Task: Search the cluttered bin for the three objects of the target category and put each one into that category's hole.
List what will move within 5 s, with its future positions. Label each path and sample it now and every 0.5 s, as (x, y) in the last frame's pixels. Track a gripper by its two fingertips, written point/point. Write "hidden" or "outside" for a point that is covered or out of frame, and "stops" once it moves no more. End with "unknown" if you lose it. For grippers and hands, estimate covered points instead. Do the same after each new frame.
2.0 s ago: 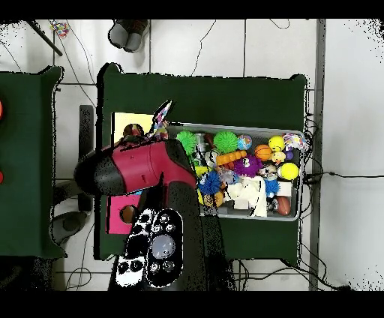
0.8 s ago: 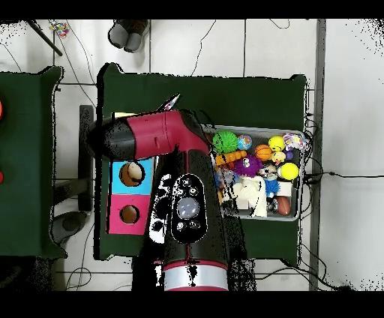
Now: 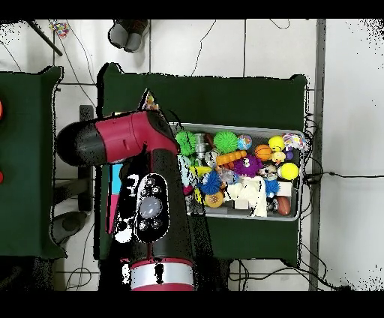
colorful polka-dot cloth: (148, 115) (145, 116) (139, 120) hidden hidden hidden hidden hidden hidden hidden hidden
gripper: (138, 129)/(138, 129) (135, 132)/(135, 132) (140, 138)/(140, 138) (141, 135)/(141, 135) (141, 134)/(141, 134) (141, 134)/(141, 134) (144, 131)/(144, 131) (144, 130)/(144, 130) (144, 130)/(144, 130) (141, 129)/(145, 129) (141, 129)/(145, 129)

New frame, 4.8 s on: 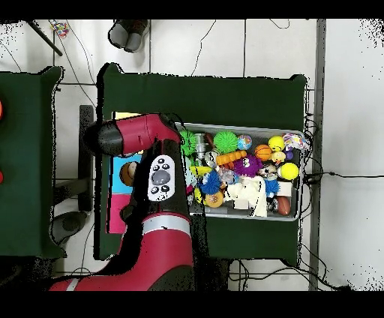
gripper: (141, 129)/(145, 129) (141, 129)/(145, 129) (141, 129)/(145, 129) (140, 129)/(145, 129) (139, 129)/(145, 130) (135, 133)/(143, 133) (131, 133)/(142, 134) (131, 131)/(143, 132) (131, 132)/(144, 132) (131, 132)/(144, 133) (140, 134)/(140, 134)

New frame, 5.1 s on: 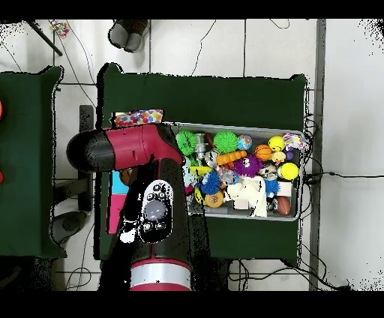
colorful polka-dot cloth: (139, 124) (139, 124) (139, 124) (137, 125) (131, 127) (131, 127) (131, 128) (130, 127) (134, 128) stops
gripper: (140, 134)/(140, 134) (143, 135)/(143, 135) (145, 138)/(145, 138) (143, 136)/(143, 136) (133, 135)/(133, 135) (134, 129)/(134, 129) (134, 127)/(134, 127) (135, 134)/(135, 134) (126, 142)/(126, 142) (110, 167)/(110, 167) (110, 177)/(110, 177)

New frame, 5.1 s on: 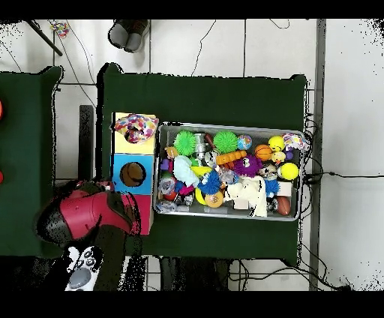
gripper: (110, 177)/(110, 177) (110, 177)/(110, 177) (104, 175)/(104, 175) (97, 140)/(97, 140) (99, 105)/(99, 105) (120, 83)/(120, 83) (133, 75)/(133, 75) (134, 77)/(134, 77) (121, 68)/(121, 68) (88, 72)/(88, 72) (97, 79)/(97, 79)

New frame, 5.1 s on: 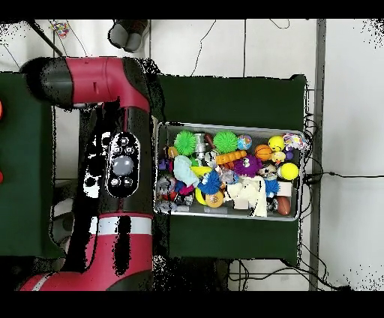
gripper: (106, 77)/(106, 77) (155, 71)/(155, 71) (176, 74)/(176, 74) (176, 84)/(176, 84) (166, 96)/(166, 96) (159, 97)/(159, 97) (158, 101)/(158, 101) (161, 106)/(161, 106) (163, 114)/(163, 114) (165, 118)/(165, 118) (154, 120)/(154, 120)

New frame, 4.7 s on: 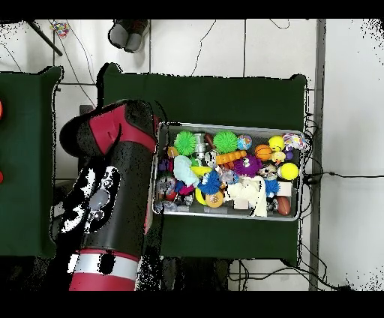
gripper: (164, 118)/(164, 118) (148, 120)/(148, 120) (146, 116)/(146, 116) (164, 113)/(164, 113) (164, 114)/(164, 114) (162, 123)/(162, 123) (159, 125)/(159, 125) (156, 116)/(156, 116) (150, 104)/(150, 104) (144, 99)/(144, 99) (143, 97)/(143, 97)

